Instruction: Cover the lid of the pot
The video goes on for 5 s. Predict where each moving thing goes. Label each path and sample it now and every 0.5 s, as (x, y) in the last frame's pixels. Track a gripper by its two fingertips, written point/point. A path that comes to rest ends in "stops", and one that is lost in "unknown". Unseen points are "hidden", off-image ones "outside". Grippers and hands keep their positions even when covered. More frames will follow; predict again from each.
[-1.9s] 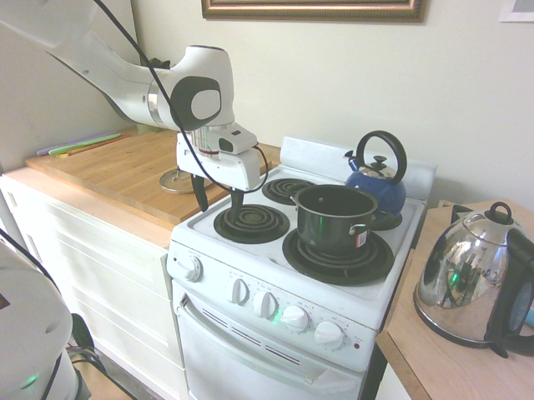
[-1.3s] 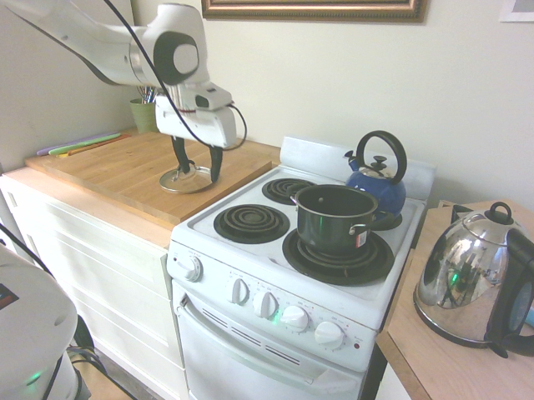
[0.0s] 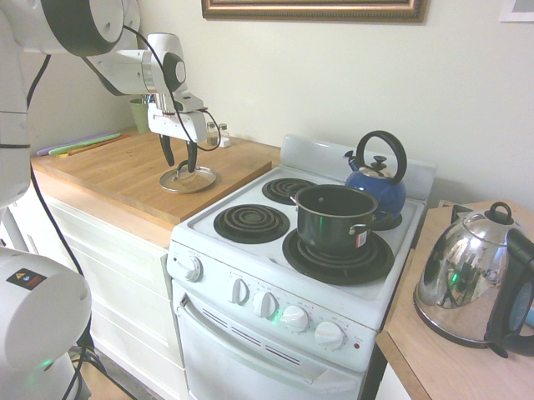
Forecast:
glass pot lid: (188, 178) (188, 178) (188, 178) (189, 179) (194, 176) (210, 159) (227, 142) (265, 137) (298, 161) (332, 184) (342, 192)
robot gripper: (172, 165)/(191, 173) (176, 167)/(193, 174) (181, 169)/(195, 175) (183, 171)/(193, 174) (190, 167)/(196, 169) (207, 150)/(212, 152) (224, 133)/(229, 134) (263, 127)/(268, 128) (296, 149)/(302, 152) (329, 172)/(337, 175) (338, 181)/(346, 184)

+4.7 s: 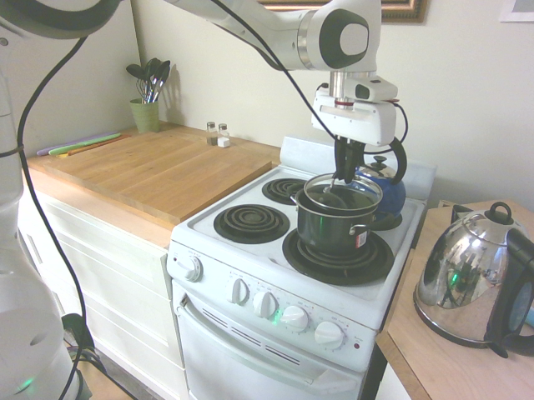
robot gripper: (340, 180)/(348, 183) (337, 181)/(345, 185) (334, 182)/(341, 186) (332, 175)/(340, 179) (331, 170)/(340, 174) (331, 173)/(339, 177) (331, 177)/(339, 180) (332, 181)/(339, 185) stops

